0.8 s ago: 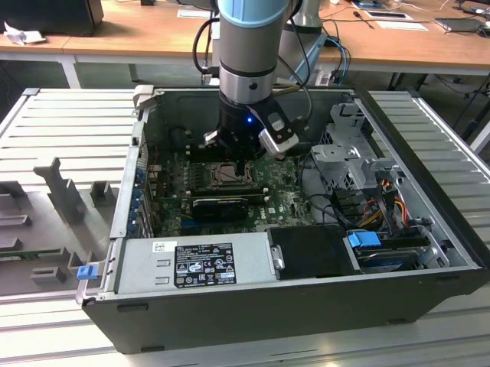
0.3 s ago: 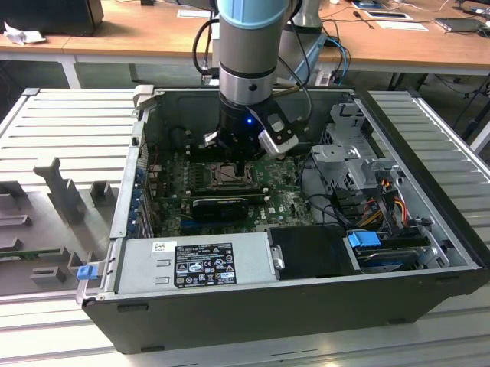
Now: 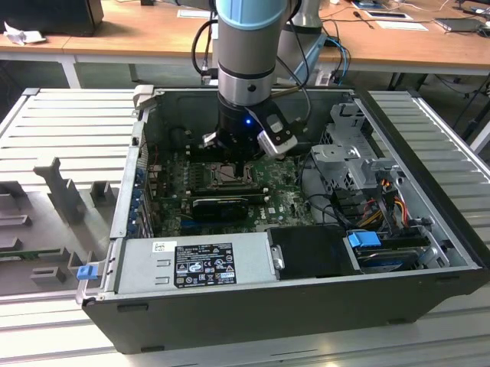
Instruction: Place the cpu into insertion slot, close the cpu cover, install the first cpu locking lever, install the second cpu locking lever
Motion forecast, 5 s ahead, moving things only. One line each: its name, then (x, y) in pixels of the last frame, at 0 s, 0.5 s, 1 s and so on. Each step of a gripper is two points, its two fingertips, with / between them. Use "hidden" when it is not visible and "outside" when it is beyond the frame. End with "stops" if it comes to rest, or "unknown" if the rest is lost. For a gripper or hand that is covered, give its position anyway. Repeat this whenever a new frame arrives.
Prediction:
metal cpu locking lever: (239, 179) (238, 180) (236, 181) (233, 182) (231, 184) (229, 185) stops
gripper: (238, 175)/(238, 175) (237, 176)/(236, 176) (235, 177)/(235, 177) (225, 180)/(225, 180) (222, 185)/(222, 185) (218, 187)/(217, 187) (216, 186)/(215, 186) (214, 186)/(213, 186) stops

